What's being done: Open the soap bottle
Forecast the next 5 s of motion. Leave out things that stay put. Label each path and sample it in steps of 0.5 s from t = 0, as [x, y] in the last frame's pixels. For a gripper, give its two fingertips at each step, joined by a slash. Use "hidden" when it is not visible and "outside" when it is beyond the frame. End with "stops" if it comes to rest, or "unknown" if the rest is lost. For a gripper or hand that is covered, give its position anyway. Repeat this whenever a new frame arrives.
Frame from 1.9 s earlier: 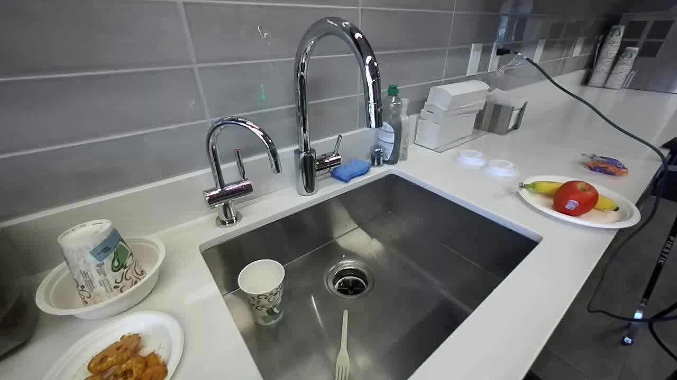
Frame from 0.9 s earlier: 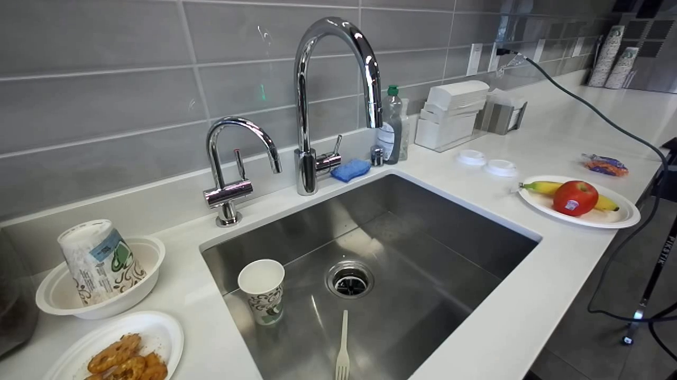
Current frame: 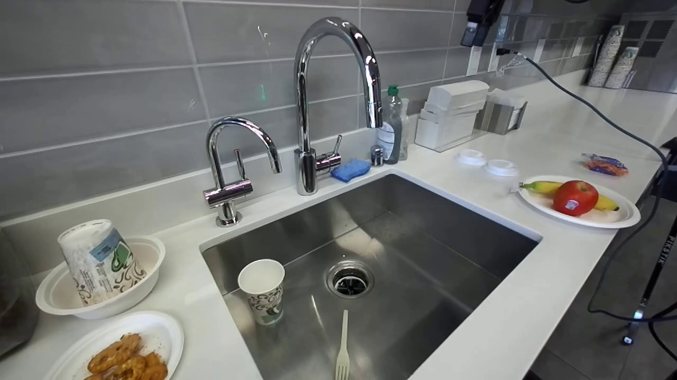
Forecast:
gripper: [476, 46]/[467, 48] [440, 59]/[427, 62] [435, 61]/[421, 64] [421, 77]/[406, 84] [419, 75]/[397, 77] [430, 70]/[405, 62] [426, 79]/[402, 57] [421, 75]/[404, 47] [420, 82]/[403, 54] [411, 87]/[398, 64] [404, 90]/[394, 73]

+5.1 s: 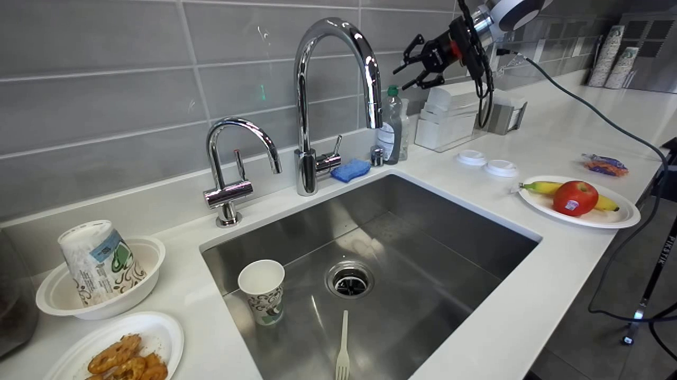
gripper: [403, 89]/[394, 75] [398, 88]/[393, 79] [397, 88]/[393, 81] [396, 88]/[395, 85] [394, 87]/[394, 86] [391, 87]/[391, 86] [393, 85]/[393, 84] [395, 78]/[394, 77] [408, 68]/[398, 53] [421, 74]/[408, 44] [421, 80]/[408, 50]

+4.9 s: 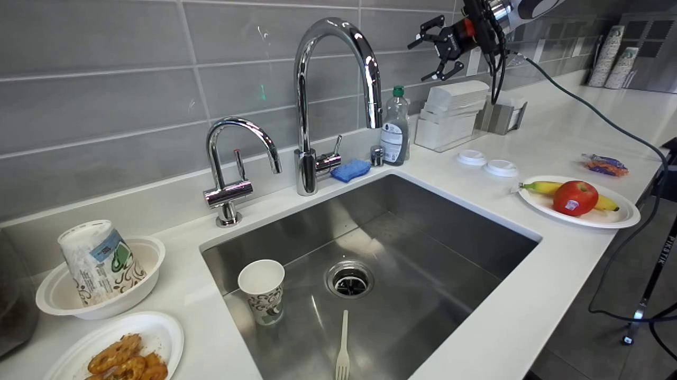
gripper: [422, 80]/[409, 51] [417, 87]/[403, 57] [407, 90]/[397, 70] [406, 89]/[399, 76] [408, 93]/[403, 81] [404, 94]/[400, 86] [402, 91]/[399, 87] stops

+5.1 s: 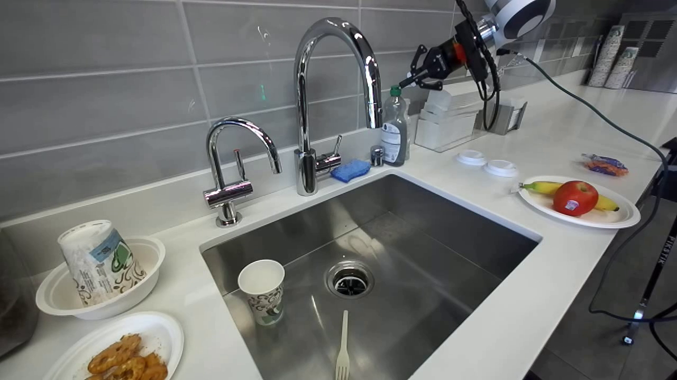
clear dish soap bottle with green cap: [394, 130] [396, 130] [398, 127] [397, 123] [396, 120] [402, 125] [407, 131] [412, 133] stops
gripper: [401, 88]/[400, 87] [400, 88]/[400, 87] [398, 84]/[398, 83] [398, 79]/[398, 79] [398, 75]/[397, 74] [402, 82]/[402, 81] [409, 85]/[408, 85] [414, 81]/[414, 81] [415, 77]/[409, 72] [433, 64]/[419, 41] [441, 80]/[428, 49]

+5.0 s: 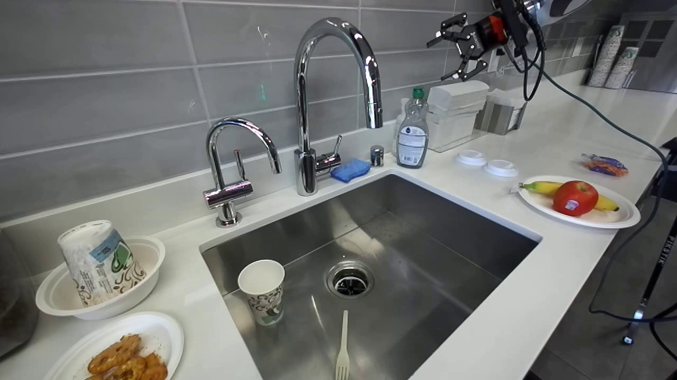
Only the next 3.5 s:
gripper: [441, 80]/[428, 49] [432, 93]/[420, 61] [423, 89]/[415, 67] [419, 82]/[416, 75] [417, 78]/[414, 70] [445, 71]/[430, 48] [481, 79]/[453, 62] [510, 38]/[478, 35]

